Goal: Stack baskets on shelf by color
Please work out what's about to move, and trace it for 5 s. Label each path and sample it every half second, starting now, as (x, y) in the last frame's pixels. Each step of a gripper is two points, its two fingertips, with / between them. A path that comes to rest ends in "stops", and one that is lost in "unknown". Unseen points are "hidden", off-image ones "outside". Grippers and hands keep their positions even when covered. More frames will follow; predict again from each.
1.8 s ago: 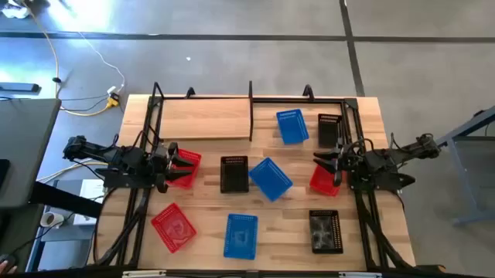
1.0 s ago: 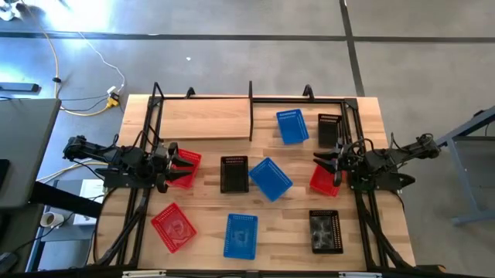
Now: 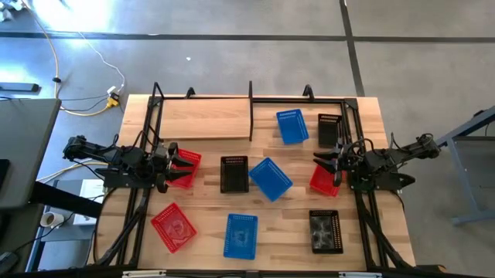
robot's left gripper: (194, 167)/(192, 173) (194, 164)/(193, 170) (193, 161)/(192, 167) (189, 153)/(187, 157) (184, 143)/(181, 147) (192, 143)/(191, 149) (212, 155)/(213, 162) (228, 169)/(229, 177) (235, 181)/(235, 189) (235, 187)/(235, 195) (233, 191)/(232, 198)

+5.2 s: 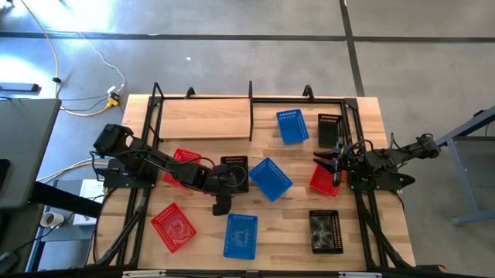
black plastic basket: (234, 175) (233, 174) (231, 171) (230, 161) (230, 127) (230, 120) stops
robot's left gripper: (232, 191)/(232, 197) (231, 193)/(231, 194) (231, 186)/(231, 186) (230, 175)/(230, 175) (229, 145)/(229, 145) (226, 131)/(226, 131) (230, 133)/(230, 134) (231, 133)/(231, 133) (231, 132)/(231, 133) (231, 131)/(232, 136) (228, 132)/(229, 138)

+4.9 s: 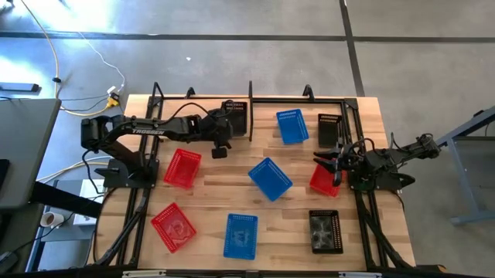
robot's left gripper: (230, 131)/(230, 138) (227, 128)/(228, 135) (219, 120)/(221, 127) (216, 116)/(219, 122) (216, 116)/(219, 122) (216, 116)/(219, 122) (216, 116)/(219, 122) (216, 116)/(219, 122) (216, 116)/(219, 122) (213, 124)/(216, 130) (215, 131)/(217, 137)
robot's right gripper: (314, 158)/(314, 154) (319, 151)/(319, 147) (322, 147)/(322, 143) (319, 140)/(320, 135) (322, 127)/(322, 123) (312, 124)/(312, 120) (291, 139)/(292, 135) (283, 149)/(285, 147) (276, 157)/(280, 153) (274, 165)/(278, 161) (272, 170)/(277, 167)

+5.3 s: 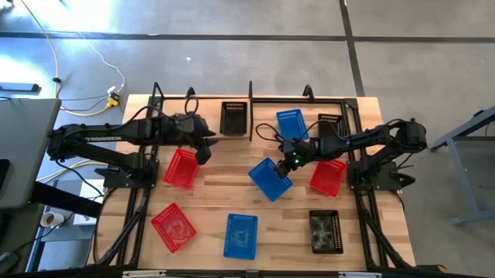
blue plastic basket: (270, 179) (266, 175) (261, 170) (256, 165) (250, 153) (244, 145) (242, 147) (239, 150) (237, 152) stops
robot's left gripper: (216, 136)/(218, 142) (216, 139)/(219, 145) (217, 140)/(219, 146) (218, 153)/(219, 160) (219, 166)/(219, 173) (213, 162)/(213, 170) (221, 168)/(221, 176) (231, 176)/(230, 183) (235, 172)/(235, 180) (234, 168)/(234, 175) (234, 173)/(234, 174)
robot's right gripper: (274, 170)/(276, 168) (276, 170)/(278, 169) (274, 168)/(274, 168) (261, 154)/(261, 154) (255, 139)/(255, 139) (254, 136)/(254, 136) (251, 146)/(251, 146) (250, 149)/(250, 149) (246, 148)/(246, 148) (245, 150)/(245, 150) (245, 152)/(245, 152)

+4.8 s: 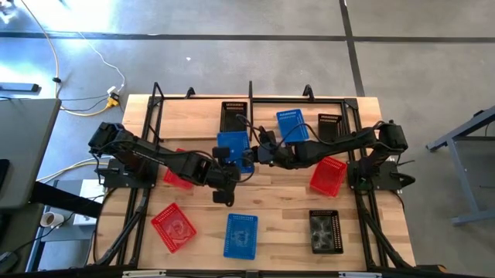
blue plastic basket: (235, 153) (231, 154) (218, 146) (199, 122) (199, 119) (200, 115) (204, 117) stops
robot's left gripper: (234, 173)/(234, 174) (229, 175)/(229, 175) (216, 164)/(216, 164) (198, 139)/(198, 139) (197, 136)/(197, 136) (198, 131)/(198, 131) (202, 131)/(202, 131) (204, 133)/(204, 133) (203, 130)/(202, 131) stops
robot's right gripper: (245, 150)/(245, 150) (243, 153)/(246, 152) (245, 148)/(250, 145) (252, 138)/(256, 134) (254, 129)/(258, 126) stops

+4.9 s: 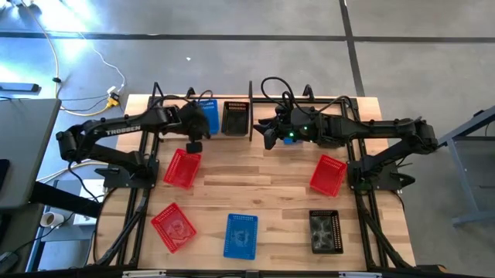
robot's left gripper: (204, 129)/(204, 133) (190, 110)/(192, 113) (178, 104)/(182, 106) (179, 108)/(182, 109) (184, 112)/(187, 114) (189, 112)/(192, 113) (188, 110)/(191, 112) (182, 117)/(185, 120) (184, 144)/(186, 148) (180, 168)/(180, 173) (176, 176)/(175, 182)
robot's right gripper: (254, 126)/(258, 122) (254, 123)/(258, 119) (255, 118)/(258, 114) (255, 118)/(258, 114) (255, 119)/(258, 114) (256, 119)/(258, 114) (256, 119)/(258, 115) (257, 121)/(259, 117) (256, 125)/(258, 121) (255, 136)/(258, 132) (255, 142)/(259, 138)

